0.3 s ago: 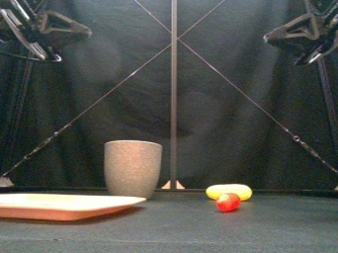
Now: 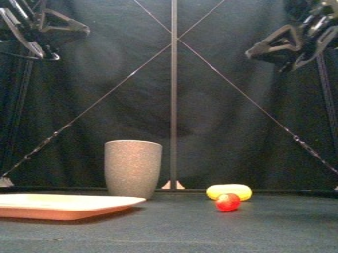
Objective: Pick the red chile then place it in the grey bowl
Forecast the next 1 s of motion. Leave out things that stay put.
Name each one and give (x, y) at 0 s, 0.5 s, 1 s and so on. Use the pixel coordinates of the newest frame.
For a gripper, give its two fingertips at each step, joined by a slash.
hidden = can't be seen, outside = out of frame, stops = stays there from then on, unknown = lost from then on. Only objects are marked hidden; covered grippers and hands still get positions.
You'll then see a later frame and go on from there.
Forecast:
left gripper: (89, 30)/(89, 32) (88, 35)/(88, 37) (88, 39)/(88, 40)
right gripper: (247, 56)/(247, 54) (223, 138)/(226, 139) (222, 180)/(256, 187)

